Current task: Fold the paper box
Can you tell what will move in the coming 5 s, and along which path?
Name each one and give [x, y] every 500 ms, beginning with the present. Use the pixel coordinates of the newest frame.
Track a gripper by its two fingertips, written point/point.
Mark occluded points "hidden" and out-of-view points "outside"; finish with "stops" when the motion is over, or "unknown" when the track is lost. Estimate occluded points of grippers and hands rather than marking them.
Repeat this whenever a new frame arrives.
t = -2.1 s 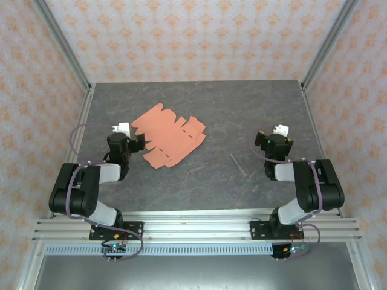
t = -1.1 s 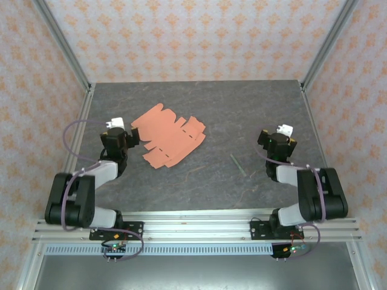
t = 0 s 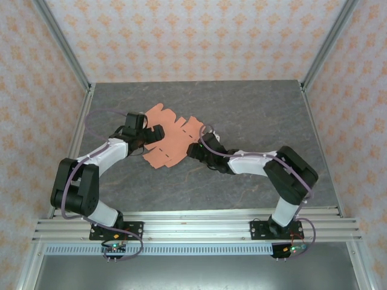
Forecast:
salmon paper box blank: [169, 136] [166, 134] [165, 132] [165, 132] [164, 132] [163, 131] [175, 130] [187, 133] [193, 136] [197, 138] [193, 138]
robot's left gripper: [143, 138]/[160, 132] [142, 137]/[160, 131] [140, 134]/[158, 128] [138, 131]/[155, 124] [137, 131]/[154, 124] [137, 131]/[154, 124] [135, 125]/[153, 120] [161, 90]/[177, 101] [182, 103]/[188, 119] [190, 113]/[190, 113] [185, 116]/[185, 116]
robot's right gripper: [191, 150]/[203, 154] [189, 146]/[195, 149] [192, 136]/[192, 136] [193, 135]/[199, 140] [189, 132]/[194, 135] [191, 132]/[193, 134] [201, 120]/[201, 120] [210, 110]/[210, 110] [208, 108]/[208, 108] [207, 108]/[207, 108] [211, 121]/[216, 113]

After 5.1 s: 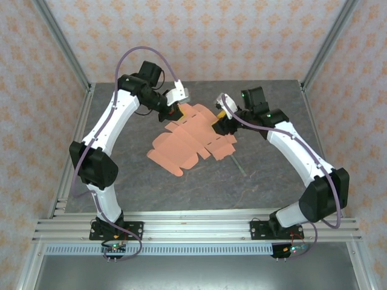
robot's left gripper: [185, 116]/[185, 116] [184, 116]/[184, 117] [184, 116]/[184, 116] [184, 112]/[184, 113] [187, 108]/[187, 108] [186, 109]/[186, 109] stops
robot's right gripper: [212, 125]/[218, 118] [214, 122]/[218, 118] [212, 123]/[214, 120] [212, 117]/[213, 116] [214, 113]/[215, 113] [213, 113]/[217, 110] [215, 117]/[221, 112] [214, 114]/[216, 112] stops

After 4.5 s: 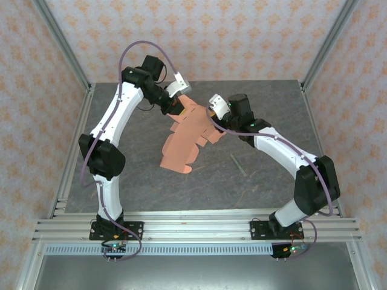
robot's left gripper: [185, 111]/[185, 111] [183, 109]/[183, 109] [181, 112]/[181, 112] [180, 112]/[180, 112] [180, 112]/[180, 112] [180, 112]/[180, 112] [181, 111]/[181, 111] [180, 107]/[183, 109] [163, 105]/[172, 110] [172, 108]/[179, 119] [176, 116]/[179, 122]
robot's right gripper: [212, 116]/[213, 114] [212, 114]/[212, 114] [219, 113]/[223, 109] [213, 119]/[223, 106] [208, 119]/[214, 110] [208, 115]/[210, 113] [210, 116]/[210, 116] [213, 119]/[213, 119] [220, 121]/[220, 121] [217, 125]/[217, 125] [216, 125]/[216, 125]

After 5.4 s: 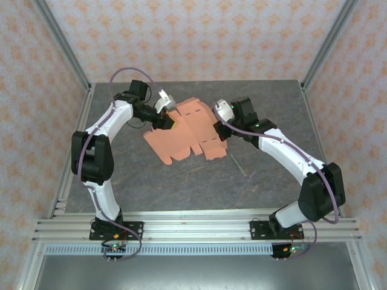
salmon paper box blank: [187, 131] [187, 131] [189, 135] [191, 140] stops
robot's left gripper: [176, 121]/[177, 124] [175, 121]/[175, 122] [177, 126]/[179, 128] [173, 132]/[179, 133] [147, 129]/[159, 126] [179, 144]/[185, 142] [190, 141]/[193, 140] [192, 140]/[194, 139] [192, 140]/[194, 139] [184, 141]/[190, 137] [185, 145]/[187, 144]
robot's right gripper: [216, 125]/[216, 125] [215, 121]/[215, 121] [214, 120]/[214, 120] [215, 125]/[215, 125] [214, 128]/[214, 128] [212, 128]/[212, 128] [212, 127]/[212, 127] [203, 127]/[203, 127] [198, 127]/[198, 127] [202, 123]/[202, 123] [203, 123]/[203, 123]

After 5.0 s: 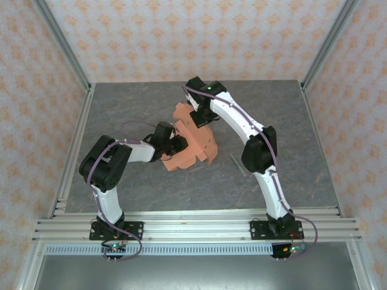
salmon paper box blank: [189, 139] [192, 145] [194, 145] [197, 142] [198, 141] [198, 142] [198, 142] [198, 143] [197, 144] stops
robot's left gripper: [184, 145]/[187, 144] [192, 146]/[193, 146] [193, 148]/[196, 146] [172, 134]/[180, 132] [167, 136]/[178, 138] [172, 133]/[182, 135] [180, 132]/[184, 133] [184, 135]/[190, 137] [176, 126]/[185, 130] [174, 112]/[183, 116] [179, 111]/[187, 115]

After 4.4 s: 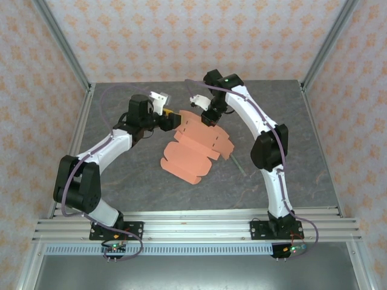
salmon paper box blank: [197, 146] [196, 145] [194, 145] [193, 144] [195, 143] [197, 143] [196, 147] [195, 151] [197, 148] [200, 142] [201, 137]
robot's left gripper: [173, 113]/[182, 117] [178, 111]/[186, 115] [184, 113]/[188, 116] [188, 115]/[193, 119] [170, 115]/[179, 120] [152, 114]/[164, 118] [144, 129]/[156, 129] [141, 131]/[153, 129] [143, 130]/[155, 128] [150, 125]/[161, 124] [154, 124]/[165, 124]
robot's right gripper: [205, 124]/[205, 124] [205, 123]/[205, 123] [204, 121]/[204, 121] [203, 121]/[203, 121] [205, 121]/[205, 121] [205, 121]/[205, 121] [202, 120]/[202, 120] [199, 126]/[199, 126] [200, 114]/[200, 114] [203, 117]/[203, 117] [202, 117]/[202, 117]

